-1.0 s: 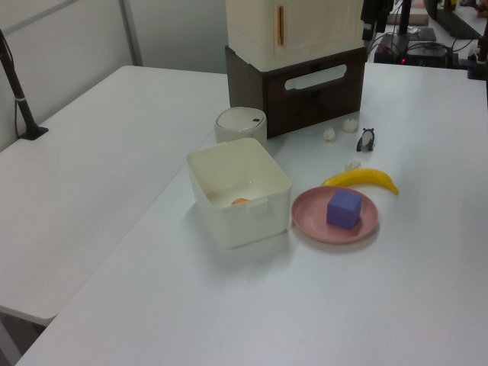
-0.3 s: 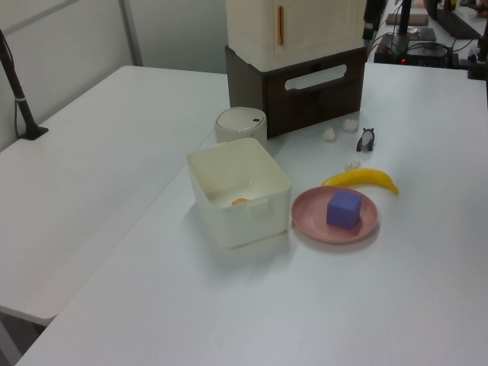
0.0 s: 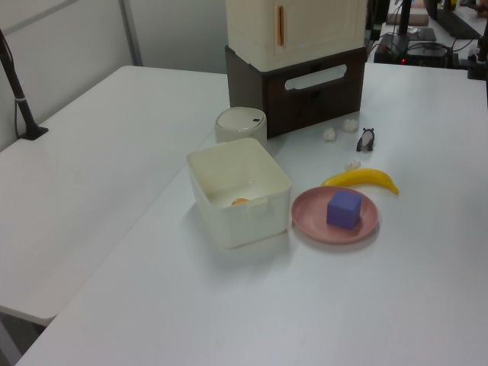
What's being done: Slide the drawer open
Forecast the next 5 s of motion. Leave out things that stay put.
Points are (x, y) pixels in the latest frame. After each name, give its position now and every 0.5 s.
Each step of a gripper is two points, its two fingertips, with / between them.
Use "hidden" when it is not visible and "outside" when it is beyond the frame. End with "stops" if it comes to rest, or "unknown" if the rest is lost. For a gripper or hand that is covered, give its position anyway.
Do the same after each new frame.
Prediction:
brown drawer with white handle: (310, 74) (310, 74) (310, 74) (310, 74) (310, 74) (310, 74) (311, 75) (317, 80) (320, 82) stops
gripper: (369, 29)/(373, 38) (354, 35)/(368, 49) (343, 52)/(357, 69) (325, 66)/(339, 85) (315, 75)/(329, 95) (314, 80)/(326, 100) (311, 85)/(321, 106) (320, 88)/(329, 109) (343, 93)/(354, 110) (335, 86)/(340, 104) (322, 94)/(324, 114)

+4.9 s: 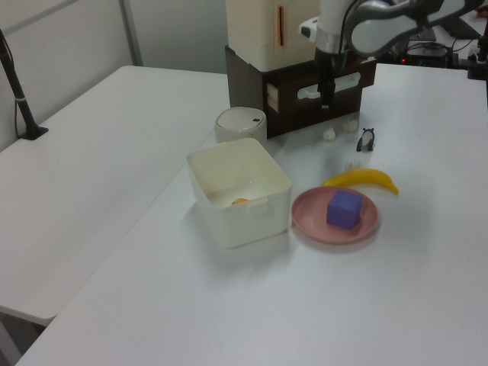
gripper: (321, 90)/(323, 110) (316, 95)/(319, 116) (316, 83)/(318, 104) (320, 82)/(322, 103) (322, 80)/(323, 102) (321, 87)/(323, 110) (319, 92)/(319, 114) (327, 99)/(327, 121) (330, 92)/(326, 111) (361, 51)/(350, 59) (383, 23)/(367, 26)

